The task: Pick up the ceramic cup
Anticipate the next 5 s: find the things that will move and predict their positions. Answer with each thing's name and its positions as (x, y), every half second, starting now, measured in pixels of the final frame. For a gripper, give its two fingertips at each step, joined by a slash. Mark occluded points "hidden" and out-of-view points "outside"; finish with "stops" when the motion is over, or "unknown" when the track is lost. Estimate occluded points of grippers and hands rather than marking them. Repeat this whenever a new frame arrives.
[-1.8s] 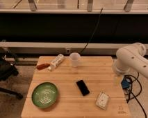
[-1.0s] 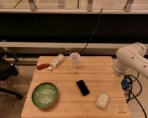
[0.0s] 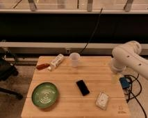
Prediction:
robot's right gripper: (113, 84)/(108, 67) (109, 80)/(103, 64) (104, 76)/(96, 61) (100, 73)/(91, 59) (97, 70)/(88, 58) (95, 69)/(84, 57) (91, 68)/(81, 57) (90, 67)/(79, 57) (89, 66)/(77, 57) (87, 66)/(76, 57) (87, 67)/(75, 59)

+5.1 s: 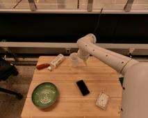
robot's right gripper: (87, 68)/(75, 59) (86, 68)/(75, 60) (86, 69)/(75, 61) (86, 69)/(75, 61) (86, 69)/(75, 62) (87, 70)/(75, 63) (87, 71)/(75, 63) (86, 70)/(75, 63) (83, 67)/(71, 61) (82, 66)/(72, 62) (80, 65)/(77, 64)

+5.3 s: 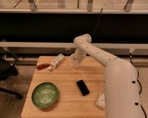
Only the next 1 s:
translucent white cup: (76, 60) (76, 58) (77, 54)
robot's right gripper: (79, 64)/(78, 64) (80, 62)/(79, 61) (81, 59)/(80, 58)

